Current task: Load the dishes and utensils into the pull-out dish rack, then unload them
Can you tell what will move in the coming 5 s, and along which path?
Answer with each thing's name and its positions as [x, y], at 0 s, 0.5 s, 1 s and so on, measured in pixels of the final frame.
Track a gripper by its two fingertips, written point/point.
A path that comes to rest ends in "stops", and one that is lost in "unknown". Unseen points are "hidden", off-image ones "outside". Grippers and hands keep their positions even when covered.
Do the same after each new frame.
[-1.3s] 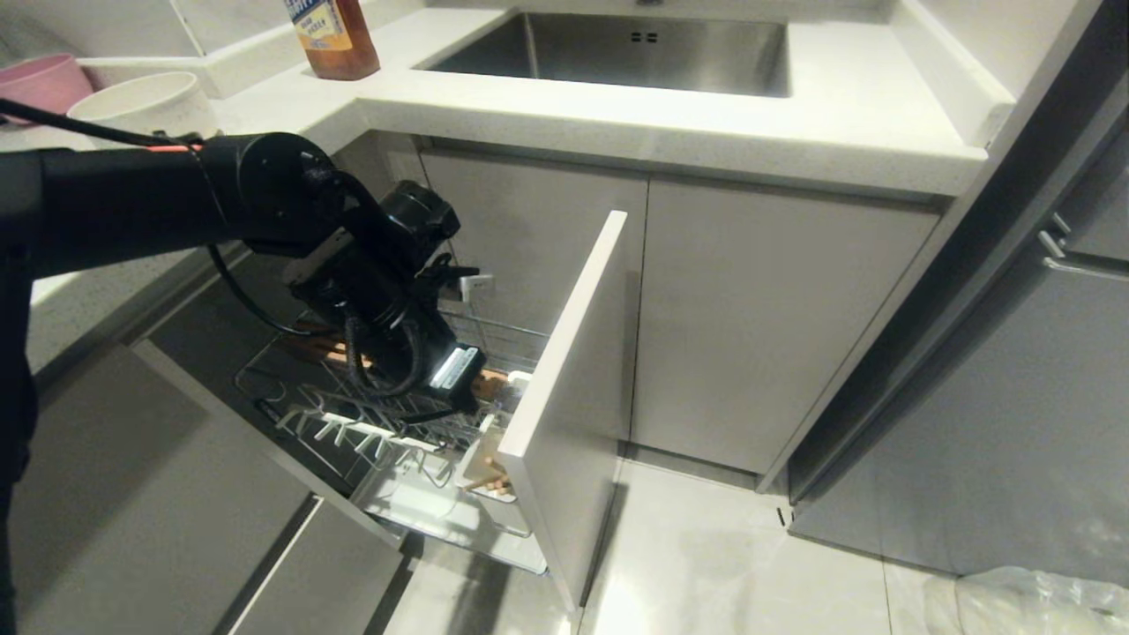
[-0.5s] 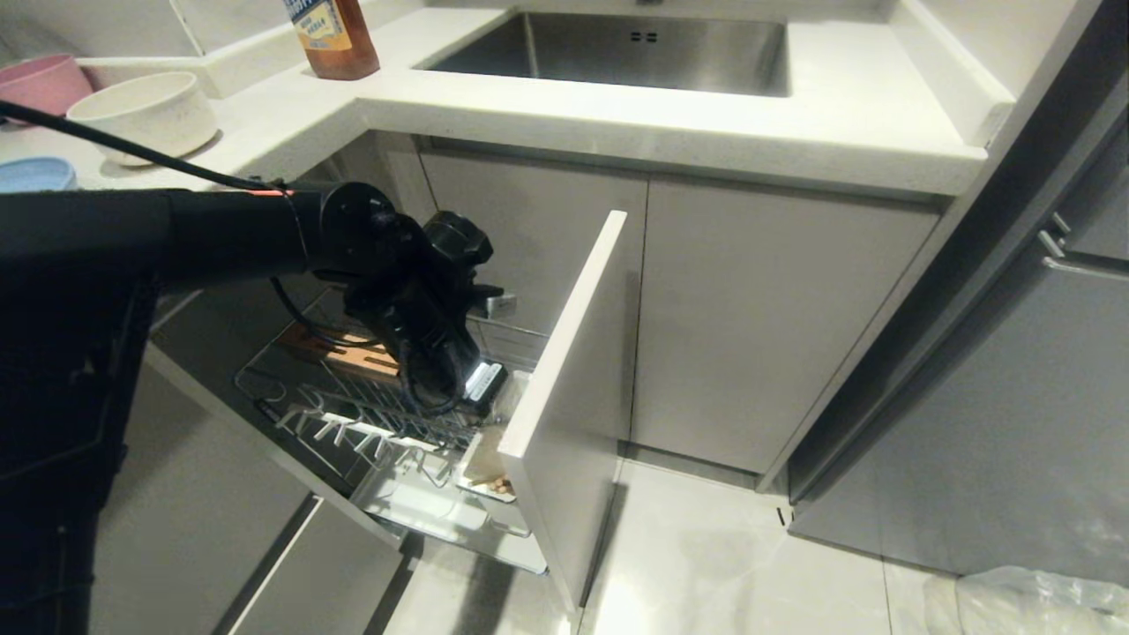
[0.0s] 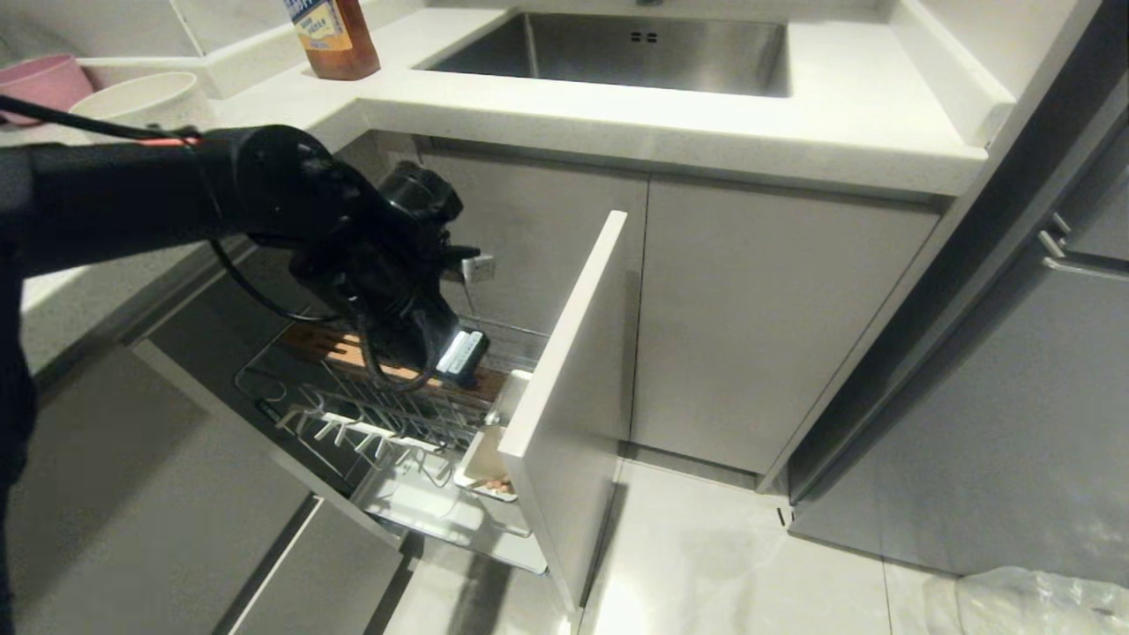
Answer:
white bowl: [146, 118] [146, 118] [146, 118] [146, 118] [146, 118] [145, 121] [142, 119] [109, 133] [93, 127] [49, 128] [137, 145]
blue plate: hidden hidden hidden [11, 210] [11, 210] [11, 210] [11, 213] [2, 236] stops
robot's left gripper: [466, 389]/[467, 390] [376, 286]/[377, 286] [131, 115]/[133, 115] [66, 66]/[112, 41] [97, 109]/[182, 79] [106, 128]/[205, 99] [119, 132]/[202, 107] [156, 117]/[159, 116] [136, 96]/[137, 96] [54, 42]/[56, 41] [128, 67]/[130, 65]

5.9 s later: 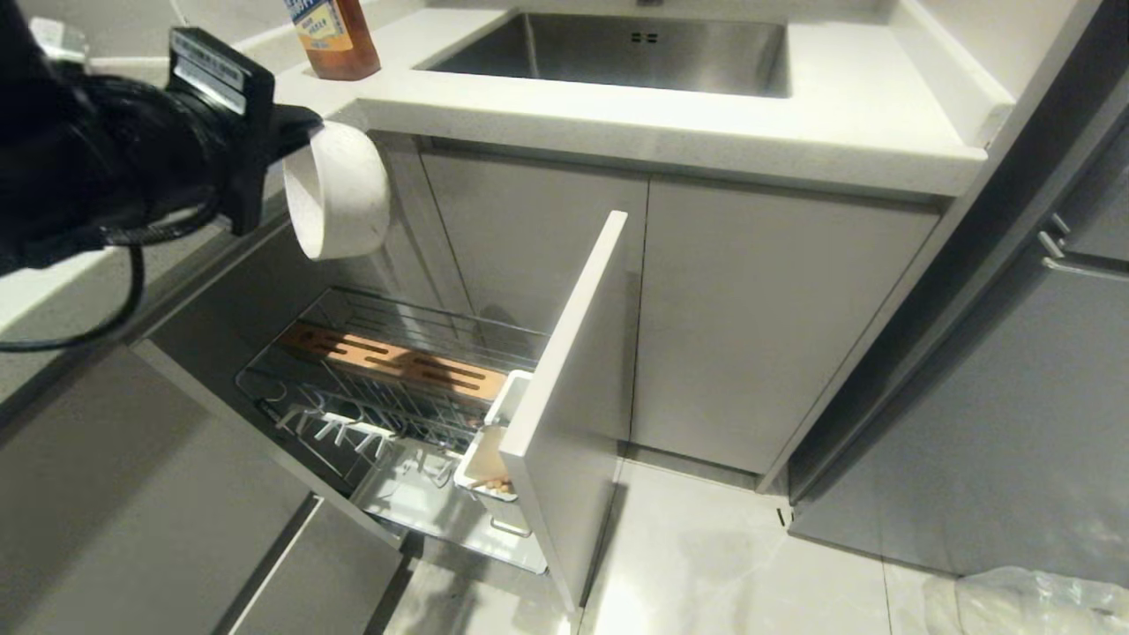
white bowl: [337, 190] [402, 231] [444, 271] [461, 299] [467, 308] [473, 316] [474, 318] [478, 322] [485, 325] stops
robot's left gripper: [320, 131]/[320, 129] [399, 188]/[400, 187] [437, 232]/[438, 231] [461, 258]/[462, 257] [461, 261]/[461, 260] [476, 281]/[476, 280] [480, 280]/[480, 279] [482, 286]/[483, 285] stops

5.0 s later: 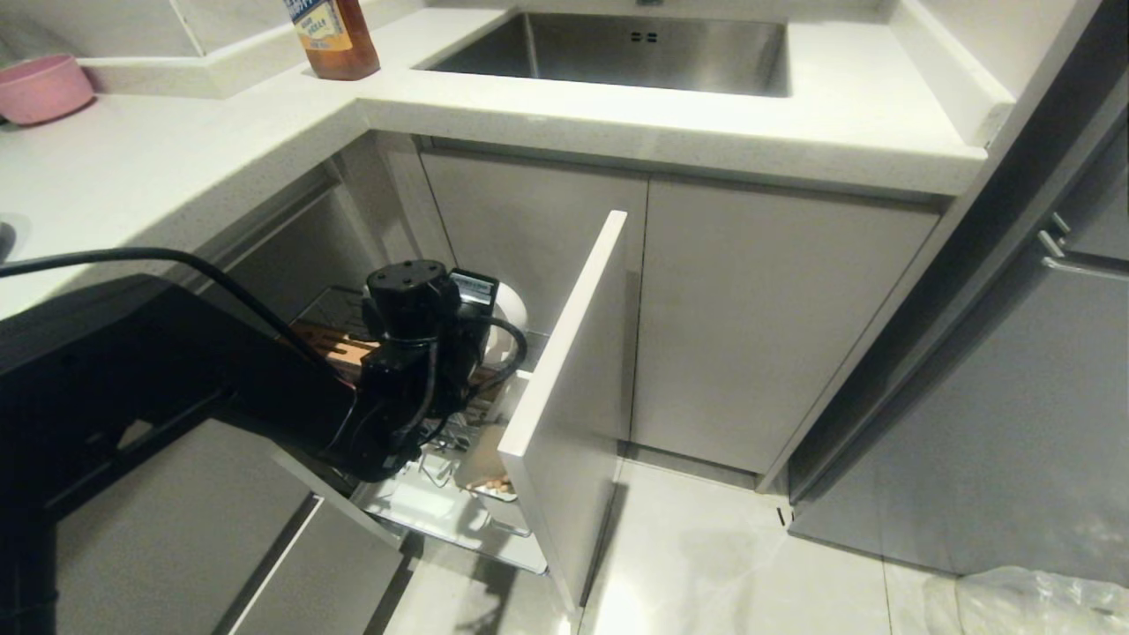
robot's left gripper: [482, 292]/[482, 291] [487, 305]/[487, 304] [492, 319]/[492, 318] [492, 321]/[492, 320] [486, 331]/[490, 322] [471, 339]/[486, 293] [438, 328]/[460, 260] [398, 265]/[399, 263] [268, 95]/[270, 94] [21, 105]/[24, 104] outside

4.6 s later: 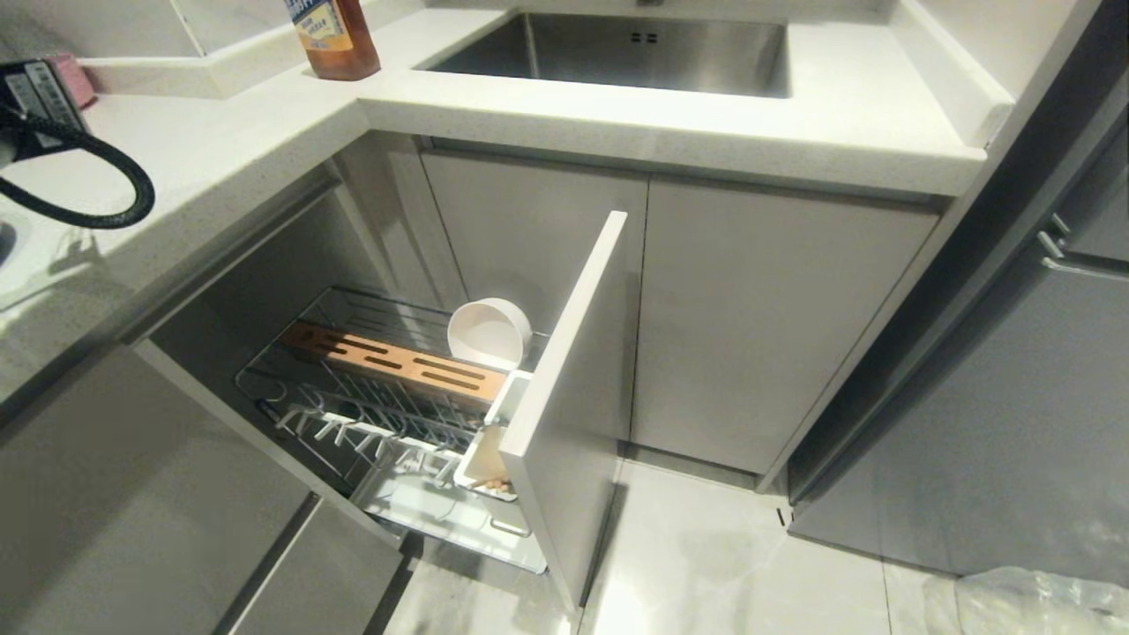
robot's left gripper: [2, 118]/[5, 118] outside outside/[9, 171] outside/[25, 203] outside/[29, 215] outside/[29, 225] outside/[12, 231] outside outside outside [34, 16]/[37, 13]

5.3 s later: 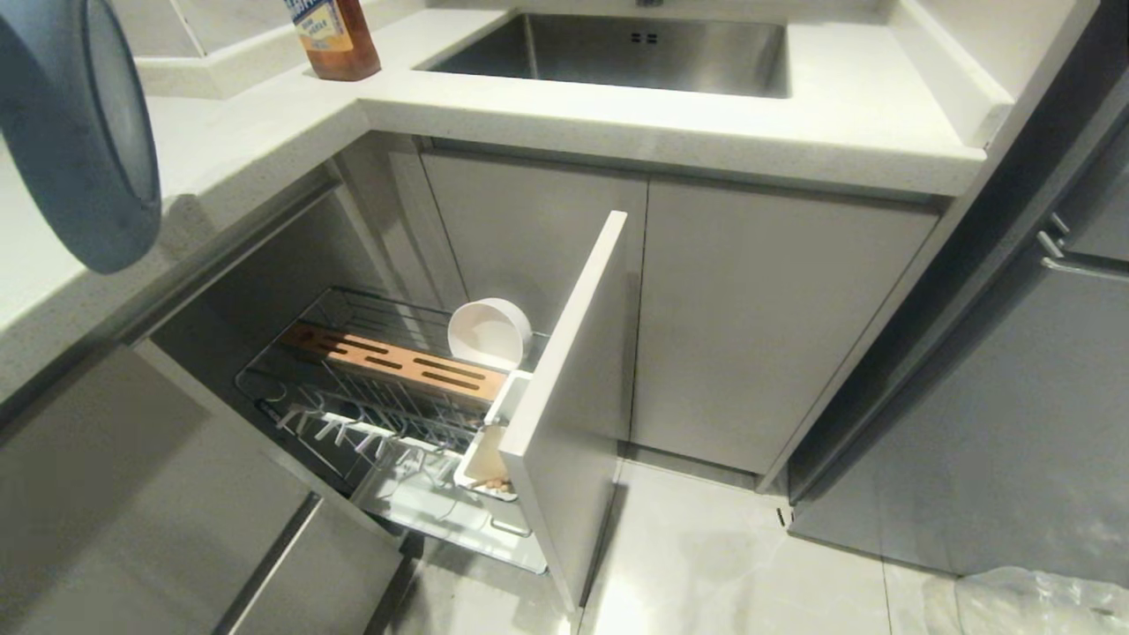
blue plate: [72, 116] [234, 169] [329, 255] [370, 312] [397, 339] [411, 355] [416, 365] [418, 376] [420, 386] [422, 393] [422, 395]
robot's left gripper: outside outside [312, 145]/[314, 143] [334, 229]/[335, 227] [346, 263]/[346, 261] [353, 283]/[354, 281] [353, 297]/[354, 295] [351, 311]/[351, 309] [363, 324]/[363, 322] [370, 334]/[370, 332] [370, 343]/[371, 341]

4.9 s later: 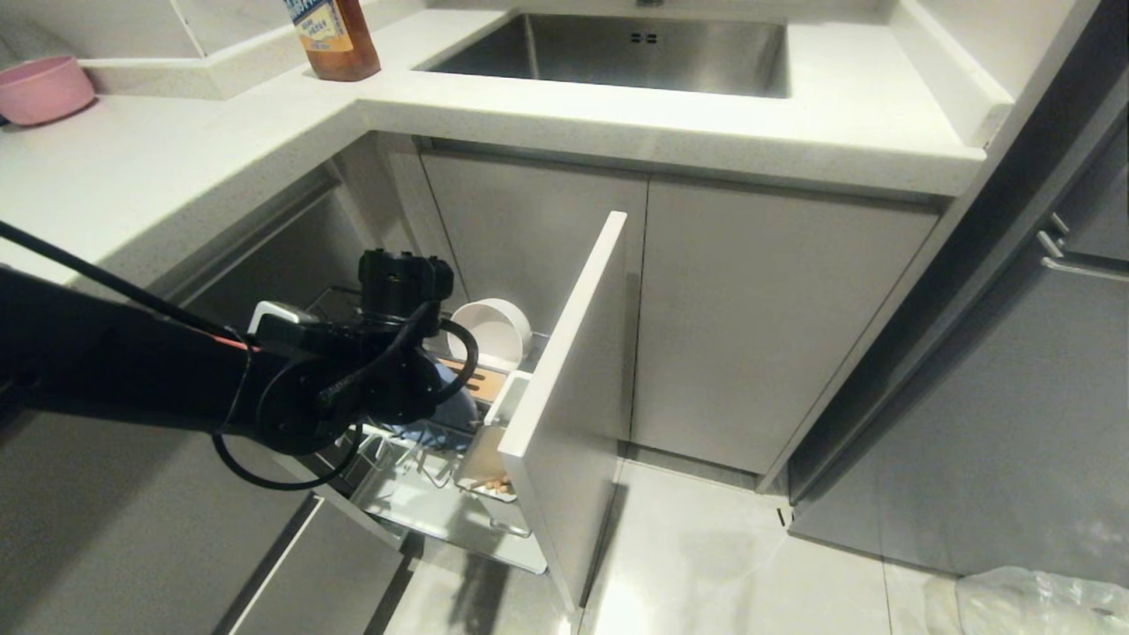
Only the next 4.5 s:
robot's left gripper: [370, 342]/[371, 340] [364, 356]/[375, 331] [349, 371]/[377, 310] [314, 378]/[362, 297] [271, 306]/[273, 304] [18, 143]/[20, 140] outside outside outside outside

